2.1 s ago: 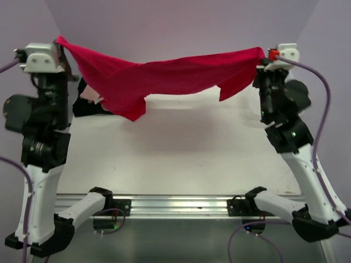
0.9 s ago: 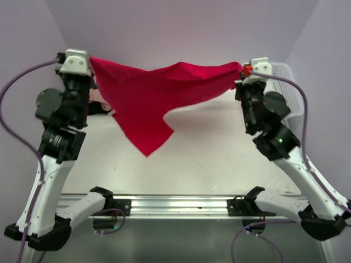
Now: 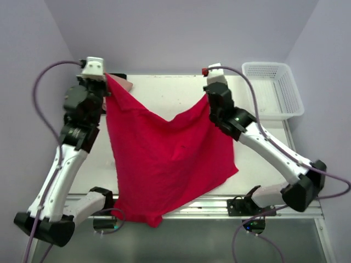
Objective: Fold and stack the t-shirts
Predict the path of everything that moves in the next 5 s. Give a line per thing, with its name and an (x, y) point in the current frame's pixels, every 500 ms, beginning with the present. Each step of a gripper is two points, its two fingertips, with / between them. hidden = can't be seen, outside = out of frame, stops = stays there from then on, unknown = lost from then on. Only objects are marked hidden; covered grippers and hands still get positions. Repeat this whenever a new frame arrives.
red t-shirt: (165, 153) (169, 156) (178, 143) (183, 135) (183, 135) (183, 136) (183, 133) (185, 132) (185, 135) (186, 137) (186, 137)
robot's left gripper: (101, 70)/(101, 70) (119, 101)/(119, 101) (117, 87)/(117, 87) (123, 82)/(123, 82) (123, 82)/(123, 82) (122, 86)/(122, 86) (124, 76)/(124, 76) (125, 87)/(125, 87) (123, 97)/(123, 97) (122, 103)/(122, 103) (123, 102)/(123, 102)
robot's right gripper: (222, 88)/(222, 88) (228, 109)/(228, 109) (242, 97)/(242, 97) (236, 92)/(236, 92) (235, 93)/(235, 93) (234, 101)/(235, 101) (238, 90)/(238, 90) (237, 97)/(237, 97) (238, 105)/(238, 105) (239, 106)/(239, 106) (241, 106)/(241, 106)

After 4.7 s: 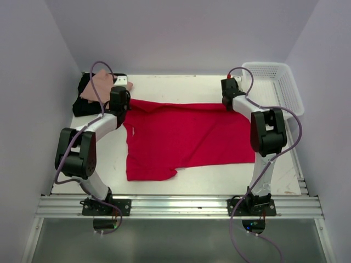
red t-shirt: (186, 137) (187, 137) (187, 138) (188, 140) (188, 141) (188, 141) (188, 141) (188, 141) (182, 140) (178, 139) (178, 139)
robot's left gripper: (123, 102)/(123, 102) (124, 103)/(124, 103) (125, 105)/(125, 105) (126, 110)/(126, 110) (123, 115)/(130, 114) (123, 107)/(137, 105) (139, 113)/(139, 113) (138, 115)/(138, 115) (122, 110)/(122, 110) (122, 108)/(122, 108) (131, 104)/(131, 104)
robot's right gripper: (240, 107)/(240, 107) (242, 106)/(242, 106) (243, 105)/(243, 105) (243, 112)/(243, 112) (242, 113)/(247, 113) (237, 109)/(244, 109) (229, 108)/(229, 108) (223, 116)/(223, 116) (222, 116)/(222, 116) (227, 115)/(227, 115) (230, 117)/(231, 117)

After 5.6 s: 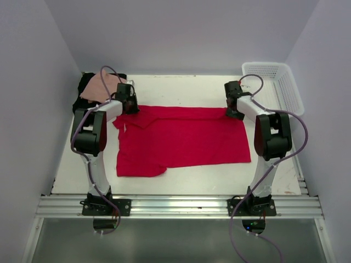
robot's right gripper: (233, 117)/(240, 119) (228, 115)/(234, 117) (224, 112)/(229, 114) (221, 104)/(226, 107) (222, 107)/(222, 107) (235, 103)/(236, 103) (242, 111)/(243, 111) (239, 113)/(243, 113) (234, 125)/(234, 125) (232, 127)/(234, 128) (231, 125)/(232, 125)

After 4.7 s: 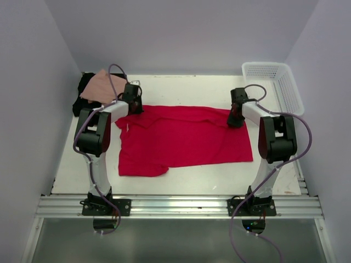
robot's left gripper: (140, 112)/(140, 112) (140, 112)/(140, 112) (140, 112)/(140, 112) (140, 112)/(140, 112) (140, 112)/(140, 112) (140, 111)/(140, 111) (140, 111)/(140, 111) (140, 111)/(140, 111) (129, 100)/(139, 99) (126, 110)/(135, 108) (129, 123)/(133, 121)
robot's right gripper: (231, 126)/(234, 127) (232, 124)/(232, 124) (237, 102)/(237, 102) (240, 121)/(241, 121) (239, 98)/(240, 98) (239, 120)/(239, 120) (243, 123)/(243, 123) (239, 126)/(242, 126) (204, 114)/(211, 113) (175, 122)/(180, 120) (182, 129)/(186, 127)

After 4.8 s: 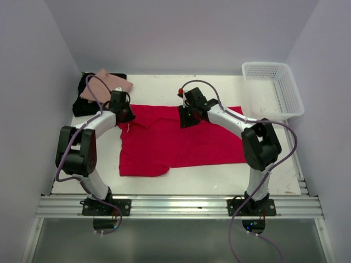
robot's left gripper: (131, 119)/(133, 118) (129, 122)/(133, 120) (127, 124)/(131, 121) (130, 119)/(133, 116) (133, 119)/(133, 119) (131, 117)/(132, 116) (132, 118)/(132, 118) (134, 128)/(134, 128) (137, 134)/(143, 129) (135, 113)/(135, 113) (134, 120)/(134, 120)
robot's right gripper: (181, 127)/(186, 126) (182, 130)/(187, 128) (183, 130)/(188, 129) (184, 130)/(188, 129) (185, 131)/(188, 130) (185, 131)/(188, 130) (185, 132)/(189, 131) (186, 133)/(189, 131) (185, 133)/(189, 131) (184, 132)/(184, 132) (178, 128)/(178, 128)

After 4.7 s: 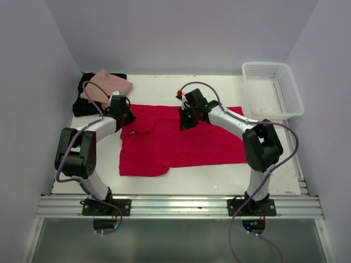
robot's left gripper: (134, 118)/(134, 118) (132, 129)/(132, 129) (131, 133)/(131, 133) (132, 133)/(132, 133) (133, 135)/(133, 135) (133, 135)/(133, 135) (133, 135)/(133, 135) stops
robot's right gripper: (181, 129)/(181, 129) (171, 128)/(171, 128) (155, 127)/(155, 127) (147, 129)/(148, 129) (145, 126)/(145, 126) (144, 124)/(144, 124) (145, 116)/(146, 116) (152, 124)/(154, 123) (150, 122)/(152, 122) (149, 126)/(151, 125) (149, 127)/(150, 126)

